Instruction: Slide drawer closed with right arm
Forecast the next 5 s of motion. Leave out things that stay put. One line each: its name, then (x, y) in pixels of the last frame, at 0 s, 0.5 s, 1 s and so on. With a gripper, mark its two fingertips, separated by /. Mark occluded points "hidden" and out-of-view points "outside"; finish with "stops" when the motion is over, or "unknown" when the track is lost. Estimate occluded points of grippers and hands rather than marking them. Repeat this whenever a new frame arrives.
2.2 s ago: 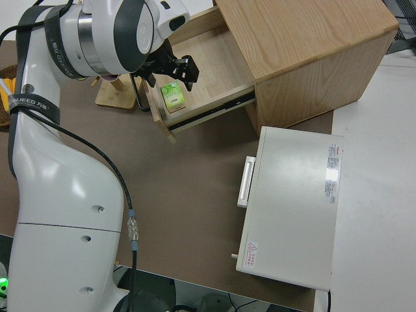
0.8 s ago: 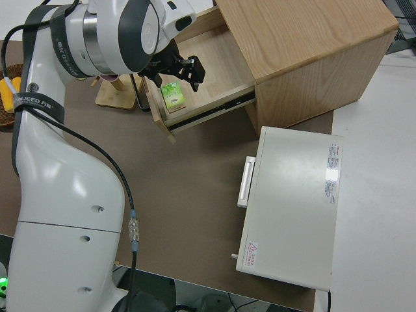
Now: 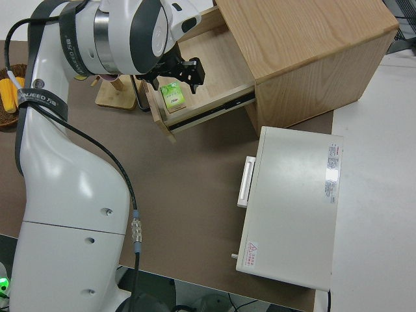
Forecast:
black robot gripper: (156, 90)/(194, 93) (167, 93)/(186, 95) (177, 96)/(179, 96) (174, 92)/(177, 92) (161, 88)/(163, 88) (136, 86)/(138, 85) (112, 83)/(114, 82) (101, 88)/(103, 86) (100, 98)/(102, 96) (106, 103)/(109, 101) (115, 105)/(119, 104)

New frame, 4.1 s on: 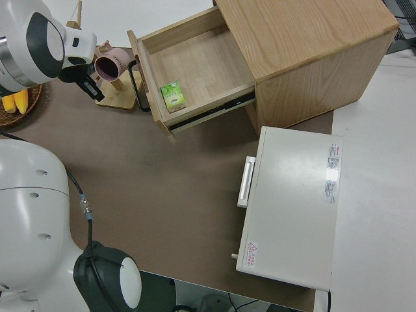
wooden drawer with black handle: (198, 74) (198, 74) (198, 74) (201, 73) (213, 68) (226, 63) (243, 56) (257, 50) (269, 46) (281, 41) (284, 40)
small green carton: (173, 96) (173, 96) (173, 96) (177, 95) (188, 90) (201, 85) (218, 78) hidden hidden hidden hidden
black robot gripper: (99, 101)/(102, 99) (109, 103)/(112, 102) (118, 106)/(121, 105) (129, 106)/(132, 105) (144, 100)/(148, 98) (160, 94)/(164, 92) (178, 88)/(182, 87) (193, 85)/(196, 83) (207, 82)/(211, 80) (221, 79)/(224, 77) (223, 79)/(227, 77)

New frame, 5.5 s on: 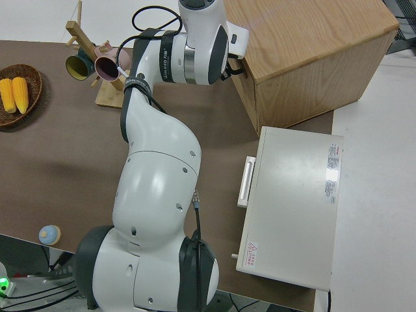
black robot gripper: (226, 79)/(229, 77) (195, 85)/(198, 84) (178, 91)/(180, 91) (180, 98)/(183, 98) (184, 99)/(186, 99) (177, 98)/(191, 99) (167, 95)/(196, 97) (163, 94)/(199, 97) (163, 93)/(198, 95) (161, 91)/(196, 93) (159, 90)/(195, 91)

